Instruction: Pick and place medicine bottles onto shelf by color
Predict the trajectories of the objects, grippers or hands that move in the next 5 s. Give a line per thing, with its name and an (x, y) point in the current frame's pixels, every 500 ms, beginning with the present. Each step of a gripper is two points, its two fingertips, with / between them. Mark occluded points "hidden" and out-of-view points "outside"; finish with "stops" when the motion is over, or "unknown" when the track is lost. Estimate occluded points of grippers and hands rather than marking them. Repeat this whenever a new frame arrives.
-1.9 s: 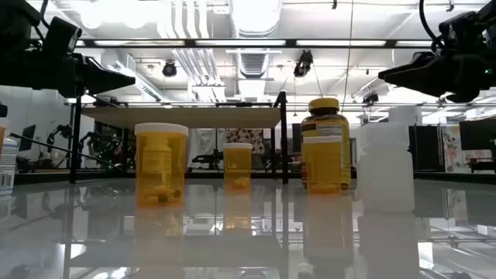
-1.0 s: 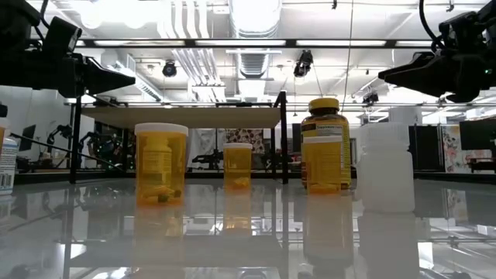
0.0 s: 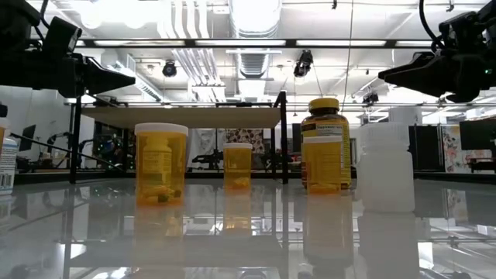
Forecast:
robot's left gripper: (135, 89)/(135, 89) (135, 89)/(135, 89) (135, 89)/(135, 89) (135, 88)/(135, 89) (122, 11)/(120, 8) outside outside outside (161, 17)/(161, 16) (160, 96)/(157, 94) (161, 124)/(151, 132)
robot's right gripper: (386, 90)/(378, 85) (386, 90)/(378, 85) (386, 90)/(378, 85) (386, 90)/(378, 85) (383, 83)/(377, 88) (389, 18)/(384, 32) (387, 23)/(384, 37) (387, 23)/(384, 37) (386, 23)/(384, 37) (385, 27)/(385, 35) (380, 45)/(380, 49)

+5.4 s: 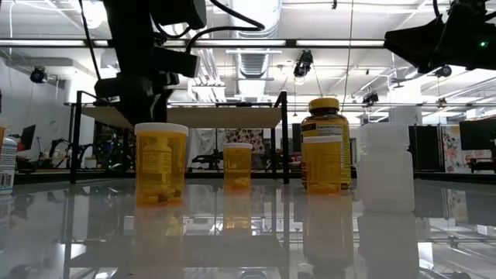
white bottle with blue label: (157, 162) (157, 141) (157, 121) (188, 42) (158, 78) (155, 87) (153, 93) stops
robot's left gripper: (162, 133)/(152, 142) (158, 144)/(148, 150) (167, 122)/(161, 121) (194, 35)/(187, 29) (163, 73)/(159, 67) (159, 87)/(155, 82) (159, 86)/(154, 81) (161, 78)/(155, 73) (159, 61)/(155, 56) (146, 99)/(146, 99) (150, 100)/(150, 100)
robot's right gripper: (380, 47)/(378, 52) (380, 48)/(378, 54) (380, 49)/(378, 55) (379, 52)/(377, 60) stops

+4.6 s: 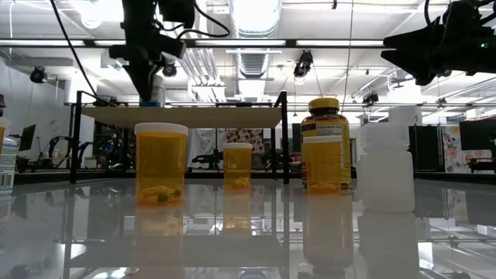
yellow-capped fish oil bottle: (325, 145) (325, 145) (325, 145) (325, 145) (325, 145) (325, 145) (325, 145) (325, 145) (325, 145) (325, 145) (327, 117)
robot's left gripper: (146, 100)/(146, 100) (153, 99)/(152, 100) (151, 100)/(151, 100) (150, 100)/(150, 101) (155, 101)/(155, 101) (162, 83)/(162, 84) (195, 24)/(195, 24) (195, 2)/(195, 2) (193, 10)/(193, 10) (193, 10)/(193, 10) outside
robot's right gripper: (379, 53)/(377, 62) (379, 53)/(377, 62) (379, 54)/(377, 62) (379, 54)/(377, 63) (379, 54)/(377, 63) (381, 40)/(378, 51) (361, 21)/(358, 33) (330, 44)/(329, 57) (324, 91)/(319, 101) (319, 101)/(314, 110) (321, 98)/(319, 105)

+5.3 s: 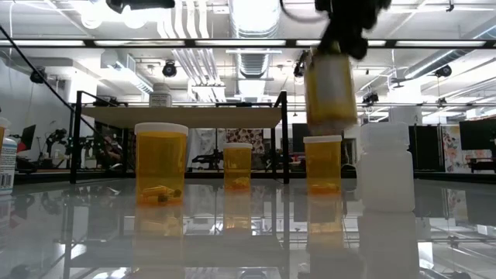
yellow-capped fish oil bottle: (329, 89) (267, 31) (246, 70) (241, 78) (236, 87) (236, 87) (236, 87) (236, 86) (237, 86) (239, 85) (240, 84)
robot's left gripper: (174, 4)/(174, 4) (173, 11)/(173, 11) (162, 11)/(162, 11) (159, 11)/(159, 11) (160, 12)/(160, 12) (179, 6)/(179, 6) (237, 58)/(237, 58) (233, 76)/(233, 76) (225, 87)/(225, 87) (222, 89)/(222, 89) (218, 85)/(218, 85)
robot's right gripper: (316, 44)/(317, 59) outside/(273, 12) (238, 45)/(250, 50) (226, 66)/(240, 70) (231, 54)/(248, 59) (265, 39)/(269, 42) (258, 66)/(258, 66) (250, 77)/(250, 77) (259, 73)/(259, 73) (251, 75)/(251, 75) (263, 70)/(263, 70)

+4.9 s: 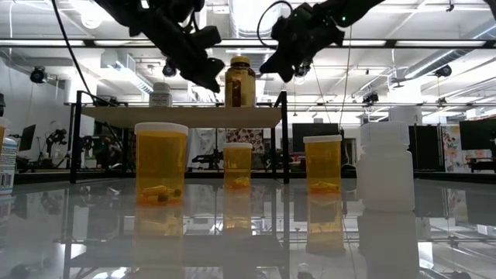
robot's left gripper: (218, 89)/(218, 89) (232, 79)/(232, 79) (217, 90)/(217, 90) (229, 76)/(229, 76) (206, 32)/(206, 32) (196, 36)/(196, 36) (196, 26)/(196, 26) outside outside outside (3, 100)/outside
robot's right gripper: (261, 68)/(261, 68) (250, 78)/(250, 78) (261, 78)/(261, 78) (261, 69)/(261, 69) (240, 67)/(240, 67) (244, 62)/(244, 62) (297, 17)/(297, 17) (331, 1)/(331, 1) (335, 19)/(335, 19) (338, 27)/(338, 27) (337, 27)/(337, 27)

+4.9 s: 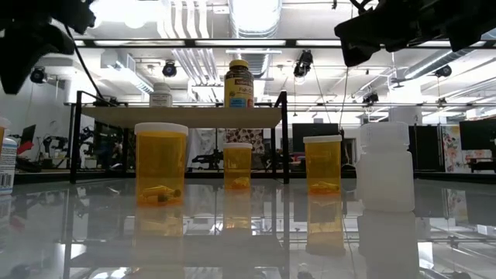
white bottle with blue label: (2, 161) (1, 161) (0, 160) (47, 76) (143, 42) (151, 61) (147, 76) (136, 88) (131, 91) stops
robot's left gripper: (1, 91)/outside (3, 130)/outside outside (65, 57)/(44, 46) (145, 29)/(135, 22) (154, 53)/(148, 50) (151, 62)/(146, 60) (139, 76)/(134, 75) (134, 79)/(129, 78) stops

